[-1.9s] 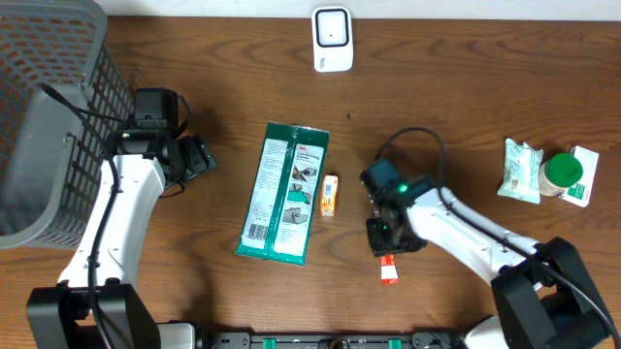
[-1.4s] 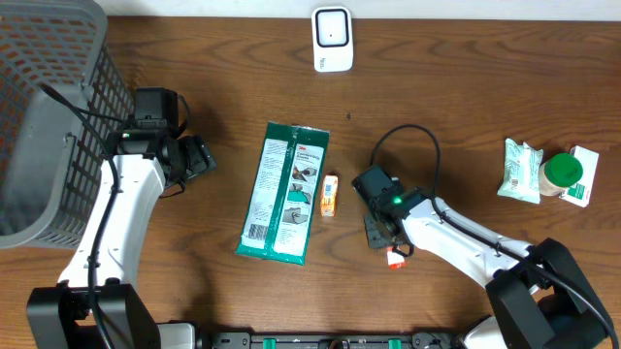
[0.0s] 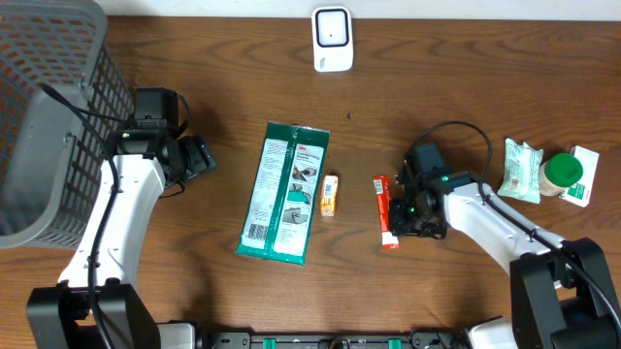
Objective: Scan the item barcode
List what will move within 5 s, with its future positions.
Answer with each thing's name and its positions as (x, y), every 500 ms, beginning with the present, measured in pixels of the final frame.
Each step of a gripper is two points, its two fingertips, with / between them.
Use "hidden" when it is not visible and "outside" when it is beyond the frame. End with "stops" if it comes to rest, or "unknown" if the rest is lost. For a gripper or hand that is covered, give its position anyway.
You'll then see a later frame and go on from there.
red stick sachet: (385, 211) (385, 212) (384, 212) (384, 212) (384, 212) (384, 212) (384, 212) (386, 210) (382, 193) (378, 187) (382, 155)
robot's right gripper: (389, 228)/(403, 229) (387, 227)/(397, 228) (386, 228)/(399, 230) (388, 227)/(400, 228) (385, 226)/(395, 227) (381, 224)/(390, 225) (382, 228)/(391, 229) (385, 228)/(385, 228) (390, 207)/(390, 207) (384, 207)/(384, 207) (388, 200)/(388, 200)

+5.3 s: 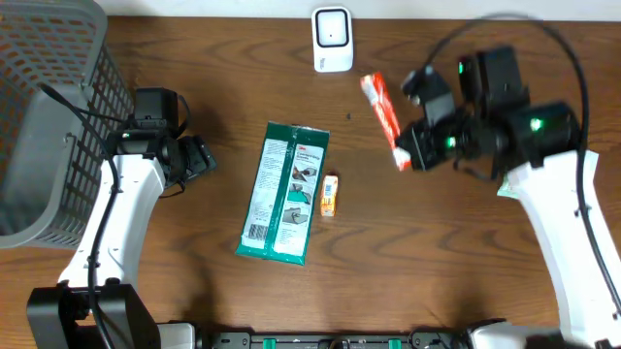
red stick sachet: (386, 121) (377, 23) hidden (348, 16) (348, 22) (346, 32) (347, 32) hidden (469, 111) (512, 147) (525, 163)
robot's right gripper: (398, 144)/(398, 144) (397, 45)/(397, 45) (373, 15)/(373, 15) (373, 31)/(373, 31) (364, 47)/(364, 47) (361, 44)/(361, 44) (365, 54)/(365, 54) (401, 71)/(401, 71) (470, 133)/(470, 133) (520, 162)/(520, 162) (523, 175)/(548, 177)

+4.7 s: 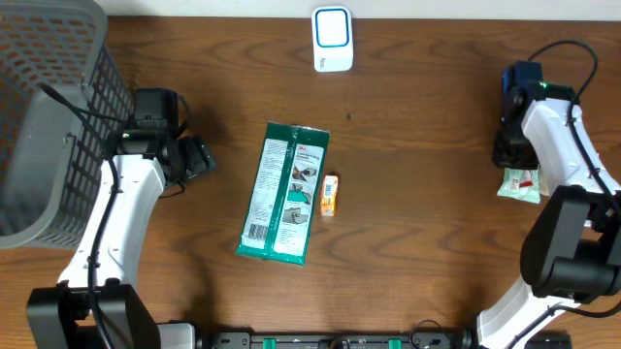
red stick sachet: (523, 154) (527, 169) (518, 191) (511, 205) stops
small orange packet: (329, 195) (329, 195) (329, 195) (329, 195) (329, 195) (329, 195) (341, 195) (370, 195) (388, 195) (388, 195) hidden
robot's right gripper: (528, 167)/(528, 167) (519, 173)/(548, 177) (507, 171)/(539, 176) (416, 149)/(439, 158) (332, 175)/(361, 175) (311, 190)/(346, 186) (321, 194)/(350, 192) (374, 179)/(402, 178) (375, 182)/(395, 182) (363, 193)/(379, 192) (374, 194)/(387, 194)

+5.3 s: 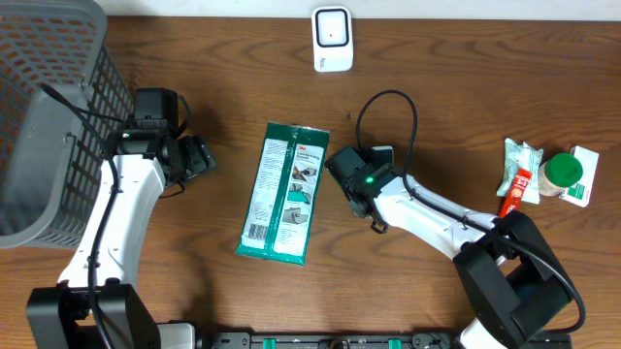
small orange packet: hidden hidden hidden (359, 139) (339, 60) (328, 12) (331, 19) (330, 24) (376, 31) (441, 110) (466, 156)
robot's right gripper: (380, 197)/(390, 196) (383, 201)/(394, 200) (397, 208)/(397, 208) (365, 162)/(365, 162) (340, 41)/(340, 41) (340, 2)/(340, 2) (335, 18)/(335, 18) (335, 24)/(335, 24) (379, 23)/(379, 23) (447, 112)/(447, 112) (460, 154)/(460, 154)

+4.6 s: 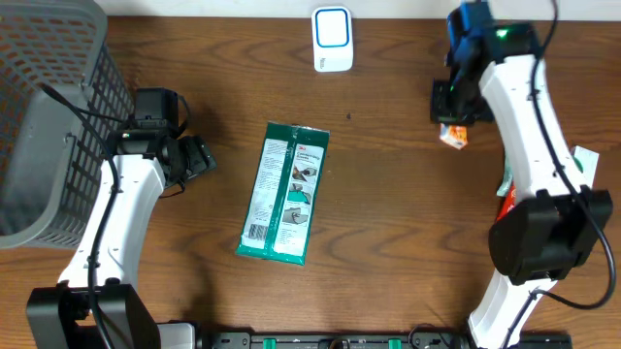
small orange packet: (454, 130) (470, 163) (489, 175) stops
robot's right gripper: (450, 124)/(450, 124) (463, 157)/(469, 157) (451, 160)/(498, 163) (411, 156)/(446, 160) (315, 166)/(349, 165) (275, 190)/(314, 182) (274, 187)/(314, 178) (274, 187)/(315, 178) (274, 187)/(315, 178) (276, 188)/(317, 179) (295, 176)/(335, 171)

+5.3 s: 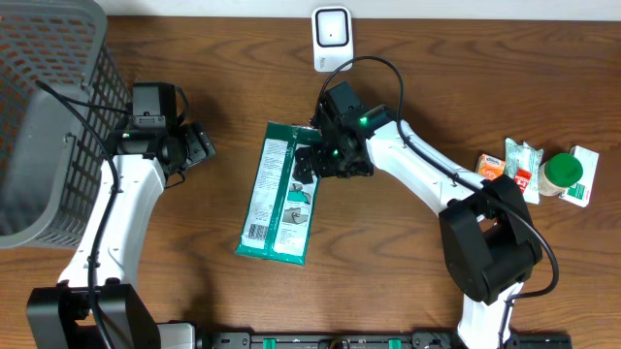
robot's left gripper: (161, 166)/(199, 145) (212, 173)/(213, 172) (241, 193)/(244, 193) (245, 195)/(248, 194) (249, 194)/(251, 193) (255, 194)/(257, 193) (258, 194)/(260, 193) (258, 194)/(261, 193) (259, 193)/(261, 192) (238, 168)/(245, 166) (186, 149)/(210, 137)
robot's right gripper: (297, 176)/(336, 171) (298, 183)/(337, 180) (299, 210)/(325, 210) (286, 209)/(301, 208) (283, 202)/(296, 201) (278, 205)/(285, 203) (279, 204)/(285, 203) (279, 206)/(280, 206) (282, 208)/(282, 208) (282, 209)/(282, 209) (285, 213)/(285, 213)

